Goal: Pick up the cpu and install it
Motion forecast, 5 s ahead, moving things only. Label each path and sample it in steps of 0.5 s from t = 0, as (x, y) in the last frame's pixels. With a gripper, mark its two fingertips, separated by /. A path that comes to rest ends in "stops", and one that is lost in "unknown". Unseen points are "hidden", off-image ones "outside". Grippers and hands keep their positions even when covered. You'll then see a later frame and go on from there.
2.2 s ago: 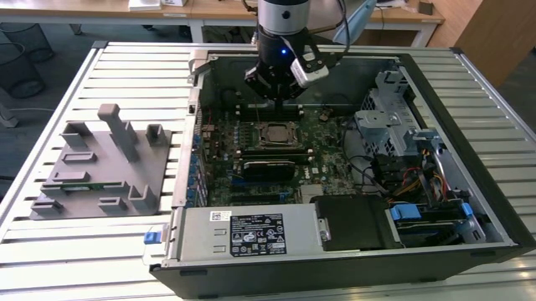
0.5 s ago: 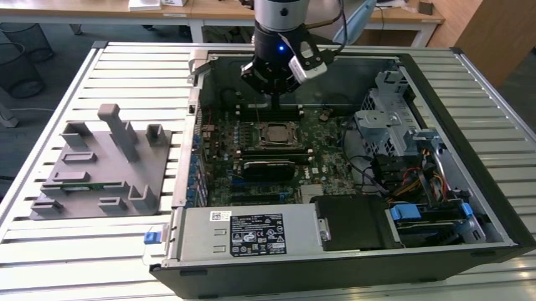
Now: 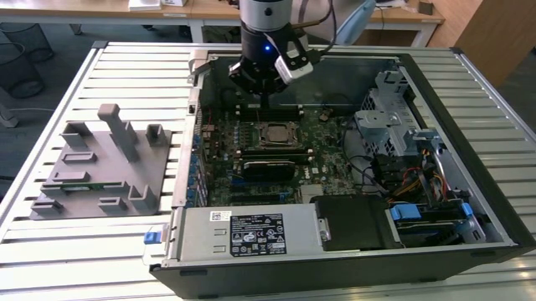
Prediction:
gripper: (263, 115)/(263, 115) (256, 115)/(255, 115) (254, 115)/(254, 115) (248, 113)/(248, 113) (248, 112)/(248, 112) (250, 111)/(250, 111) (254, 111)/(254, 111) (256, 111)/(256, 111) (261, 112)/(260, 112) stops

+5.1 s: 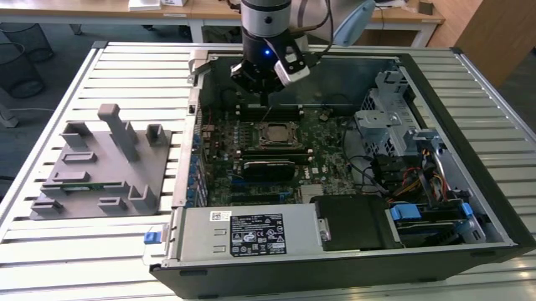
gripper: (262, 112)/(262, 112) (264, 113)/(263, 113) (266, 114)/(266, 114) (269, 114)/(269, 114) (270, 115)/(270, 115) (272, 117)/(272, 117) (274, 118)/(274, 118) (276, 119)/(276, 119) stops

